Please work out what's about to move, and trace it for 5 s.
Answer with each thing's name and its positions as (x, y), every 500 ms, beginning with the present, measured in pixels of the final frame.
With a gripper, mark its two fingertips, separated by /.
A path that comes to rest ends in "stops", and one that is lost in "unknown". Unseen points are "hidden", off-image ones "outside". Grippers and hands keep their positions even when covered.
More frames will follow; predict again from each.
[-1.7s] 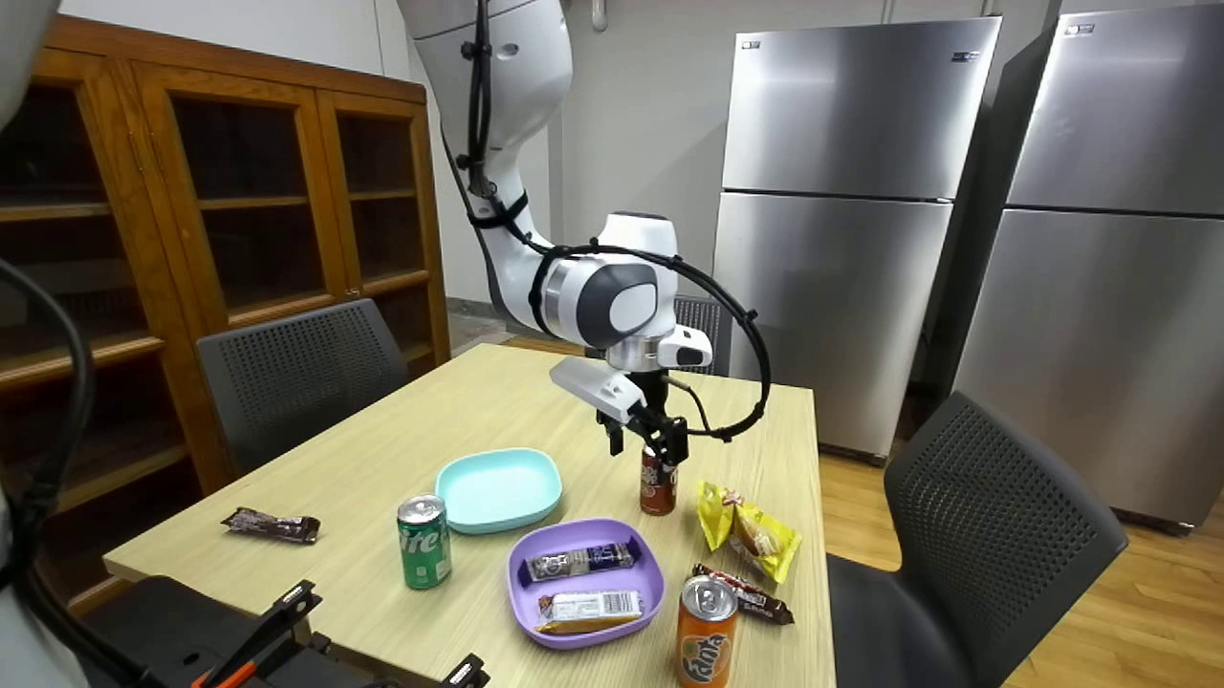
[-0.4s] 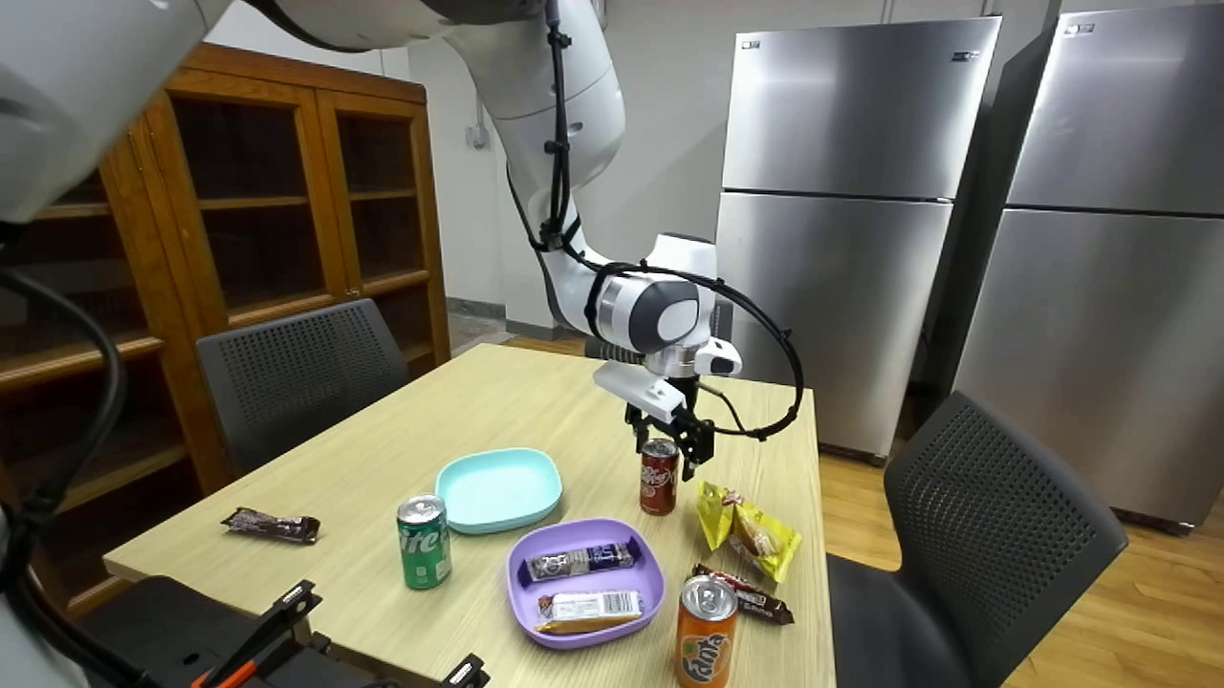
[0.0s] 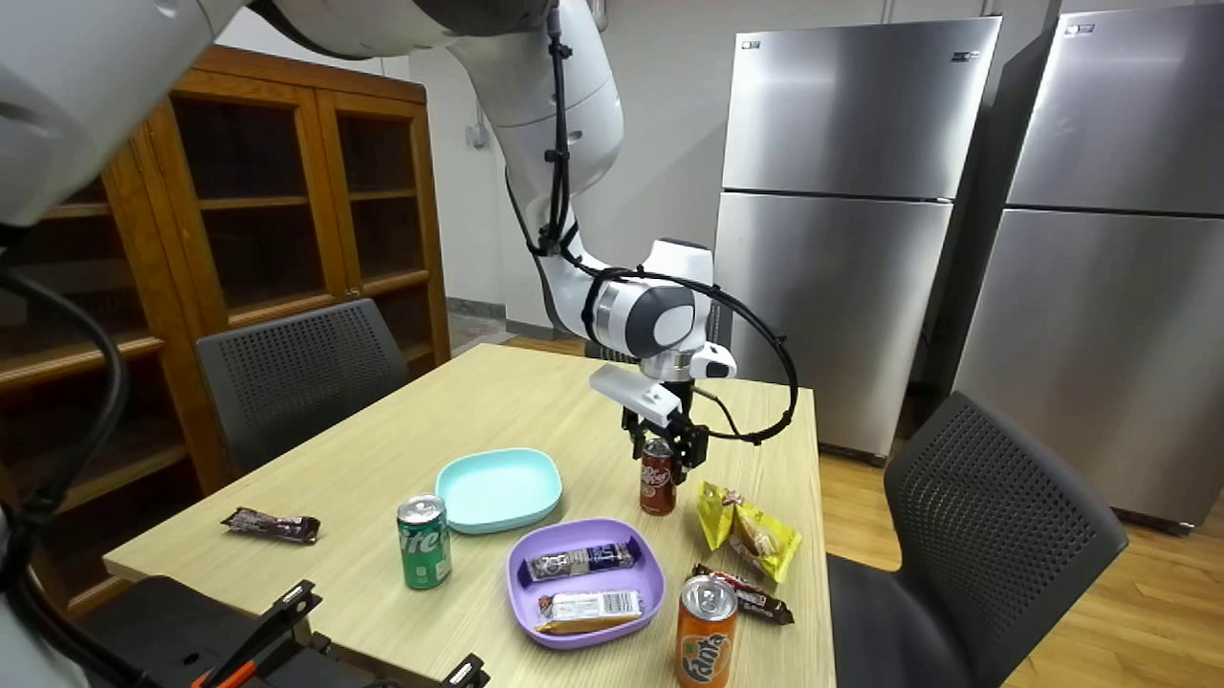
dark red Dr Pepper can: (658, 478) (655, 475) (649, 463) (616, 441) (564, 433) (525, 430) (509, 441) (512, 449) stops
gripper: (681, 482)/(639, 460) (674, 482)/(644, 466) (670, 472)/(640, 456) (637, 449)/(607, 436) (586, 439)/(555, 428) (544, 436)/(512, 426) (529, 445)/(497, 436) (532, 453)/(500, 444) (541, 454)/(497, 442) (540, 439)/(491, 427) (527, 426)/(474, 415)

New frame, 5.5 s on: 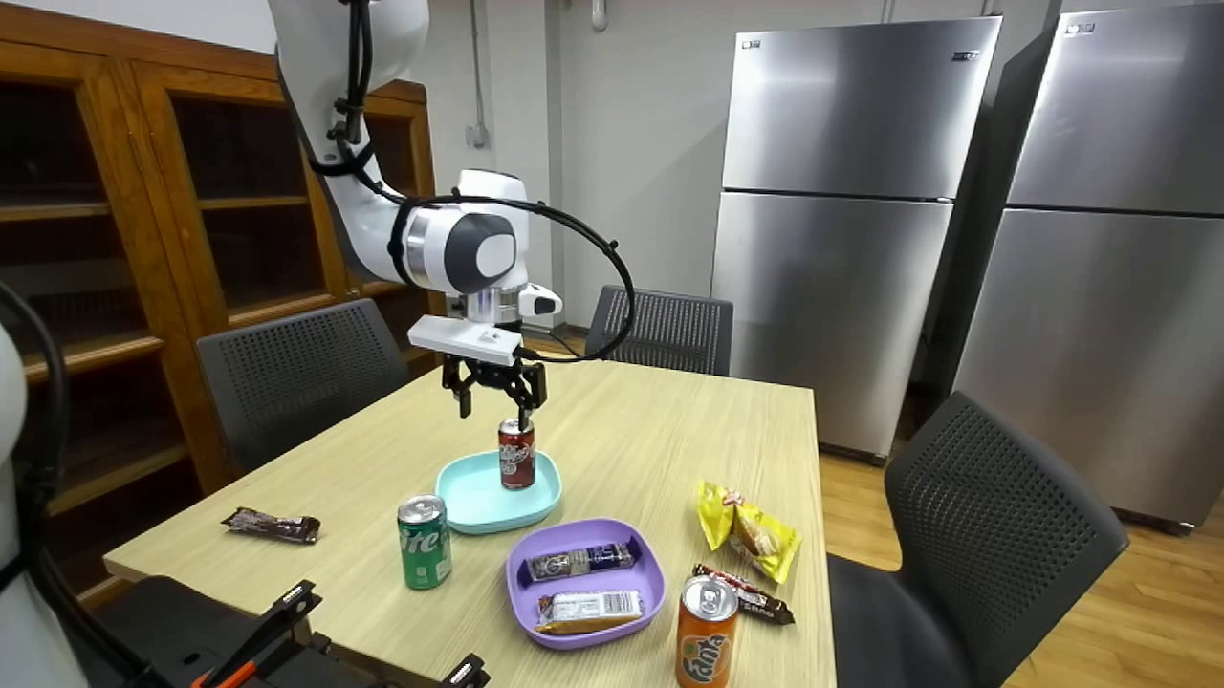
gripper: (522, 428)/(468, 417) (521, 430)/(466, 419) (497, 432)/(439, 425) (476, 451)/(412, 450) (471, 481)/(404, 478) (460, 503)/(391, 499) (464, 520)/(395, 516) (454, 534)/(384, 530) (452, 535)/(382, 532) (446, 535)/(389, 533) (440, 534)/(394, 533)

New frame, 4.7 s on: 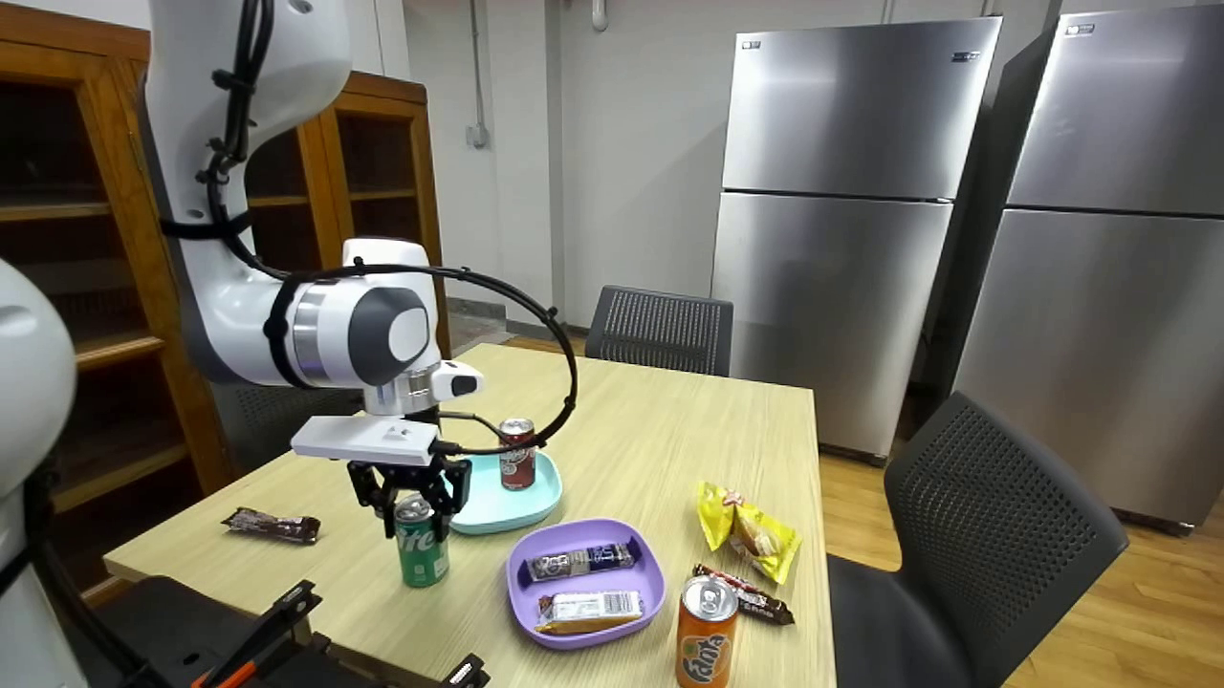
green Sprite can: (421, 541) (406, 532) (386, 490) (413, 455) (446, 436) (458, 441) (459, 453) (460, 462) stops
gripper: (441, 536)/(396, 534) (425, 527)/(379, 525) (404, 486)/(358, 485) (431, 454)/(390, 449) (462, 435)/(424, 429) (477, 440)/(441, 433) (473, 454)/(439, 444) (475, 462)/(443, 450) (476, 468)/(444, 456) (484, 464)/(437, 446) (474, 441)/(426, 424)

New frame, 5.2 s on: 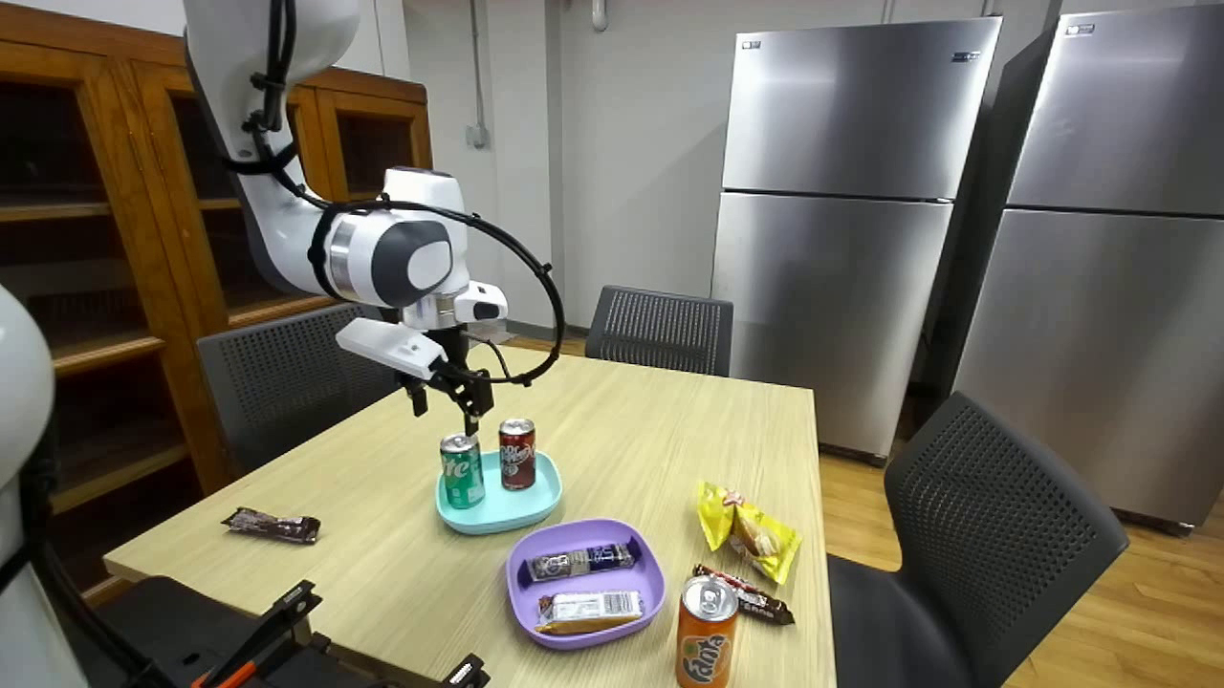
gripper: (472, 431)/(422, 415) (476, 424)/(425, 407) (476, 425)/(424, 408) (454, 422)/(401, 406) (380, 418)/(323, 405) (339, 445)/(280, 432) (319, 472)/(257, 462) (315, 481)/(247, 478) (324, 485)/(254, 488) (325, 484)/(254, 489) (319, 487)/(245, 508)

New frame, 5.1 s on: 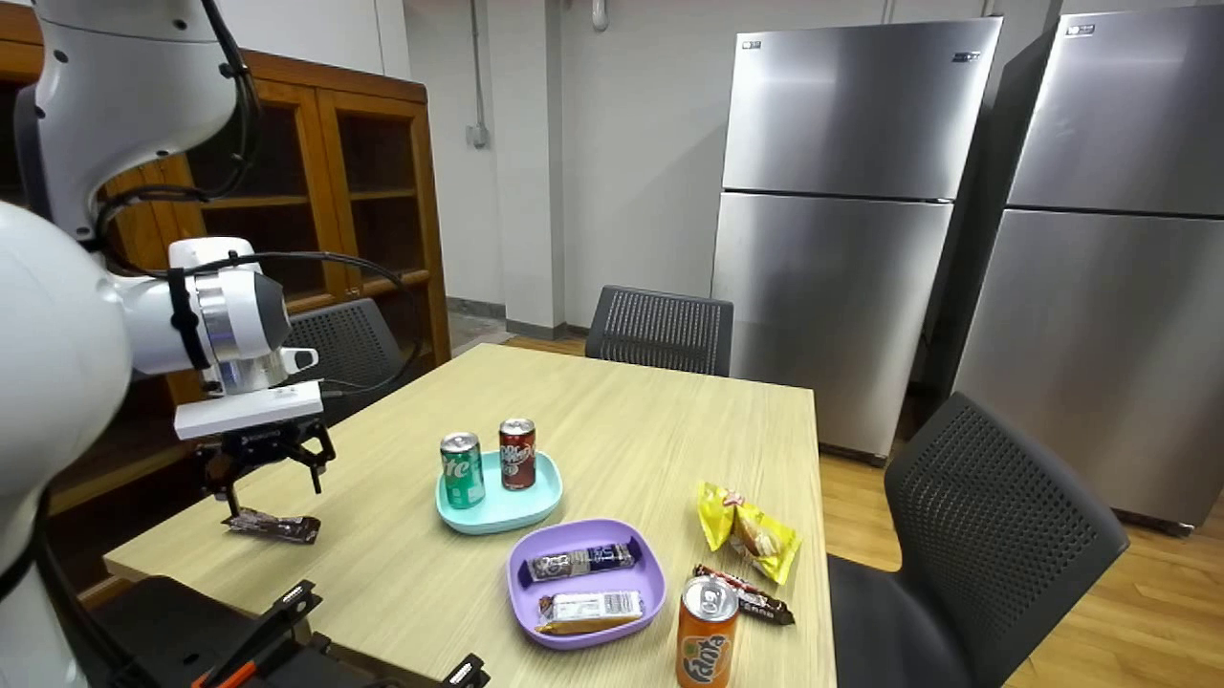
dark brown wrapped snack bar: (272, 526) (273, 525) (275, 524) (286, 521) (289, 514) (303, 478) (323, 447) (337, 429) (369, 420) (403, 414) (435, 425)
gripper: (316, 489)/(243, 511) (322, 498)/(253, 527) (328, 503)/(262, 532) (312, 521)/(284, 533) (306, 522)/(289, 530) (314, 483)/(300, 490) (339, 455)/(326, 461) (353, 438)/(339, 443) (382, 425)/(368, 429) (418, 421)/(405, 424) (441, 431)/(428, 433)

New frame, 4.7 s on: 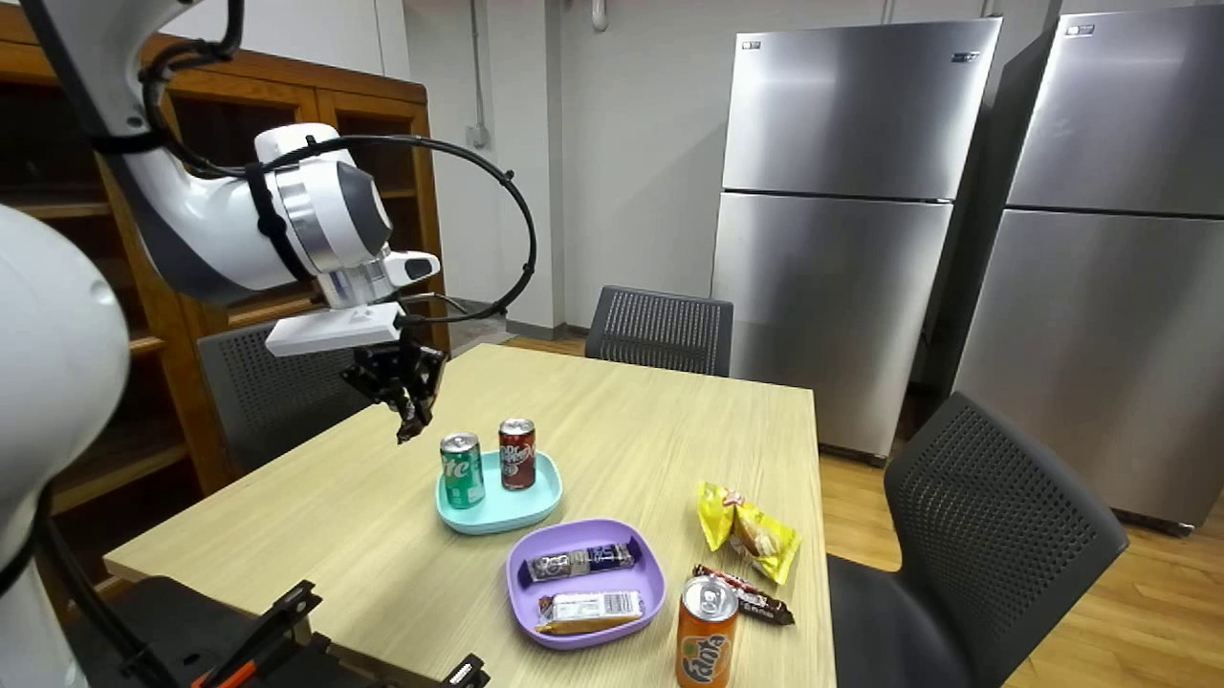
dark brown wrapped snack bar: (415, 413) (445, 431) (486, 463) (520, 490) (545, 522) (568, 535) (566, 555) (570, 566) (572, 572) stops
gripper: (426, 421)/(413, 423) (450, 441)/(437, 442) (488, 478)/(476, 476) (520, 508)/(510, 504) (536, 548)/(527, 541) (550, 564)/(542, 555) (552, 584)/(545, 573) (547, 578)/(542, 566) (556, 583)/(537, 544) (535, 574)/(499, 531) (526, 541)/(481, 511)

